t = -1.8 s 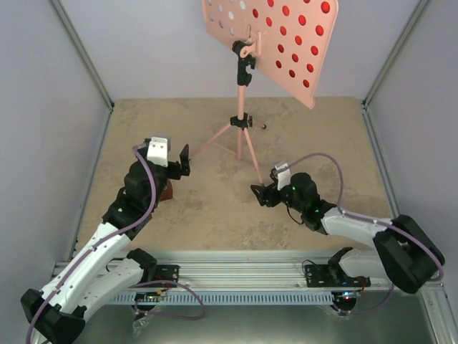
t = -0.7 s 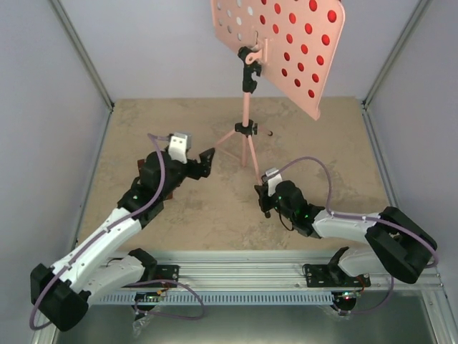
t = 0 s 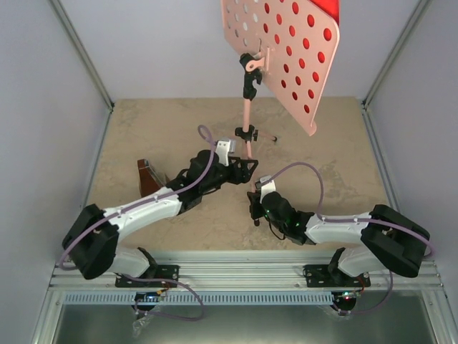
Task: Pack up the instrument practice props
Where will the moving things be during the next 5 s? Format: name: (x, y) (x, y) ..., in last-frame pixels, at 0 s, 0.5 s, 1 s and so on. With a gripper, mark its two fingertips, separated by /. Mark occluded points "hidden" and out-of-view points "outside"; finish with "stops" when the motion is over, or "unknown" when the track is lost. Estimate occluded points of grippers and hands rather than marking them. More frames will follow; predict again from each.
pink perforated music stand: (272, 83) (272, 83) (270, 85) (268, 98) (260, 104) (254, 103) stops
red sheet music page: (302, 48) (303, 48) (299, 51) (303, 66) (291, 71) (280, 70) (274, 69) stops
robot's left gripper: (240, 159)/(257, 162) (256, 160)/(262, 160) (258, 161)/(260, 161) (253, 179)/(254, 180) (245, 183)/(252, 188) (242, 181)/(244, 182) (241, 176)/(243, 177) (227, 162)/(244, 173) (194, 133)/(218, 138) (179, 133)/(206, 139) (175, 130)/(203, 136)
robot's right gripper: (248, 193)/(251, 192) (247, 193)/(250, 192) (249, 198)/(268, 193) (270, 182)/(289, 172) (260, 181)/(272, 170) (265, 183)/(276, 174) (271, 186)/(282, 177) (265, 184)/(278, 176) (246, 157)/(254, 154) (242, 150)/(246, 149) (244, 150)/(245, 149)

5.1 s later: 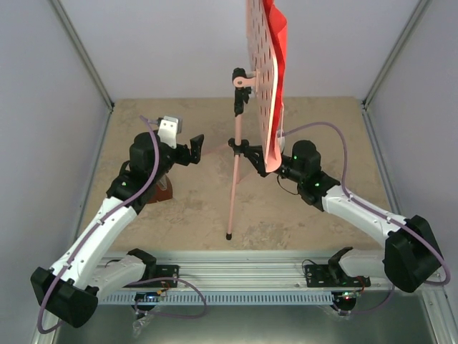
red sheet music page: (275, 70) (281, 72) (284, 70) (287, 68) stops
robot's right gripper: (244, 150)/(246, 149) (246, 153)/(248, 151) (247, 151)/(248, 148) (254, 151)/(265, 137) (264, 169)/(289, 150) (249, 164)/(261, 168) (259, 145)/(262, 160) (257, 137)/(257, 152) (252, 143)/(253, 152) (253, 144)/(253, 148) (252, 146)/(252, 148)

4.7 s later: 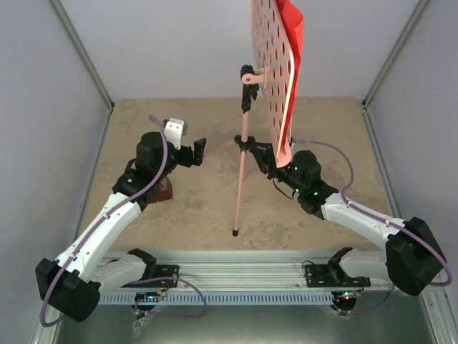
pink perforated music stand: (260, 98) (262, 99) (263, 100) (264, 100) (264, 100) (262, 101) (259, 102) (263, 97) (258, 83) stops
red sheet music page: (288, 67) (290, 69) (292, 70) (293, 71) (293, 71) (290, 73) (285, 75) (258, 70) (235, 59) stops
white sheet music page: hidden hidden hidden hidden hidden hidden hidden (309, 42) (314, 44) (320, 44) (319, 44)
robot's left gripper: (178, 133)/(205, 140) (178, 133)/(205, 140) (178, 133)/(205, 140) (184, 134)/(210, 144) (191, 136)/(215, 148) (191, 136)/(215, 148) (191, 136)/(215, 148) (188, 134)/(213, 146) (178, 131)/(205, 141) (162, 132)/(192, 136) (149, 132)/(181, 134)
robot's right gripper: (252, 144)/(252, 149) (253, 147)/(254, 148) (254, 148)/(256, 149) (270, 153)/(286, 146) (255, 149)/(263, 132) (245, 138)/(246, 123) (241, 132)/(241, 128) (252, 121)/(257, 118) (250, 113)/(256, 112) (251, 112)/(265, 111) (252, 126)/(278, 120)

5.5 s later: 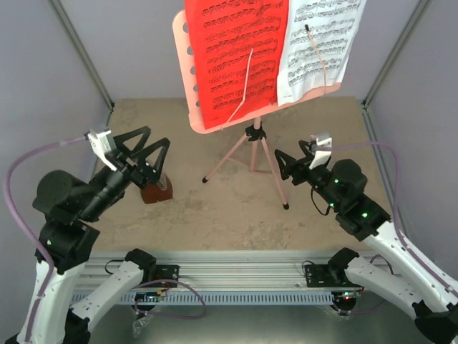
red sheet music page: (236, 58) (236, 58) (236, 58) (237, 58) (238, 58) (236, 57) (236, 58) (236, 58) (226, 58) (197, 80) (203, 148)
robot's left gripper: (151, 129)/(169, 139) (187, 126)/(196, 132) (206, 113)/(215, 118) (190, 106)/(203, 111) (199, 104)/(211, 107) (196, 102)/(209, 105) (200, 101)/(212, 104) (207, 99)/(211, 100) (208, 101)/(208, 101) (172, 126)/(172, 126) (191, 206)/(191, 206)
robot's right gripper: (276, 151)/(299, 142) (262, 135)/(273, 120) (249, 123)/(256, 113) (248, 123)/(256, 113) (243, 125)/(250, 114) (240, 121)/(248, 111) (236, 105)/(244, 97) (238, 92)/(241, 89) (237, 88)/(238, 88) stops

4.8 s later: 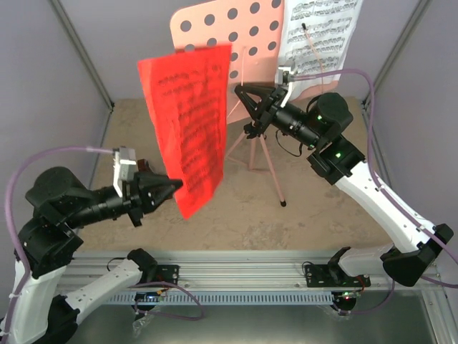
pink perforated music stand: (258, 81) (257, 81) (258, 82) (258, 82) (258, 82) (258, 82) (258, 82) (260, 82) (265, 82) (270, 82) (272, 79)
red sheet music page: (190, 125) (219, 180) (216, 193) (213, 198) (219, 214) (219, 222) stops
white sheet music page: (317, 44) (316, 44) (316, 44) (316, 44) (316, 44) (316, 44) (316, 44) (320, 45) (326, 48) (330, 49) (330, 50)
robot's left gripper: (183, 182)/(183, 182) (200, 214)/(200, 214) (206, 217)/(206, 217) (200, 218)/(200, 218) (195, 223)/(199, 219) (182, 214)/(196, 201) (185, 195)/(203, 187) (177, 147)/(196, 142) (155, 139)/(182, 139) (154, 139)/(181, 139) (151, 140)/(179, 139)
robot's right gripper: (237, 88)/(238, 88) (236, 92)/(243, 87) (249, 102)/(261, 93) (259, 108)/(272, 98) (267, 115)/(282, 106) (286, 124)/(305, 116) (268, 178)/(288, 170) (255, 163)/(273, 155) (258, 149)/(260, 147) (269, 148)/(272, 146) (265, 145)/(269, 145)

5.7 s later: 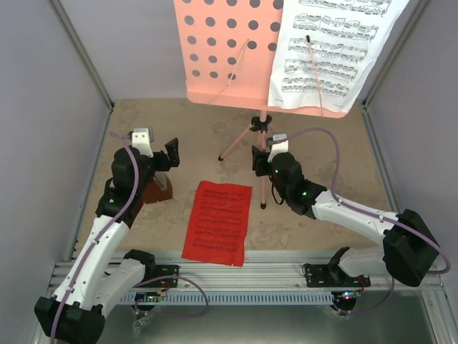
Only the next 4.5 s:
white sheet music page: (331, 52) (330, 52) (330, 52) (330, 52) (330, 52) (330, 52) (330, 52) (330, 52) (324, 55) (311, 59)
robot's left gripper: (149, 141)/(177, 139) (142, 120)/(166, 119) (206, 109)/(222, 116) (250, 97)/(271, 104) (260, 88)/(278, 92) (272, 89)/(283, 91) (279, 89)/(279, 89) (280, 91)/(280, 91) (281, 94)/(281, 94) (265, 106)/(265, 106)
robot's right gripper: (253, 147)/(270, 145) (263, 164)/(286, 159) (259, 178)/(274, 162) (291, 137)/(313, 122) (303, 111)/(333, 103) (305, 106)/(338, 99) (297, 84)/(331, 78) (305, 65)/(330, 61) (316, 68)/(317, 67) (316, 67)/(317, 67)

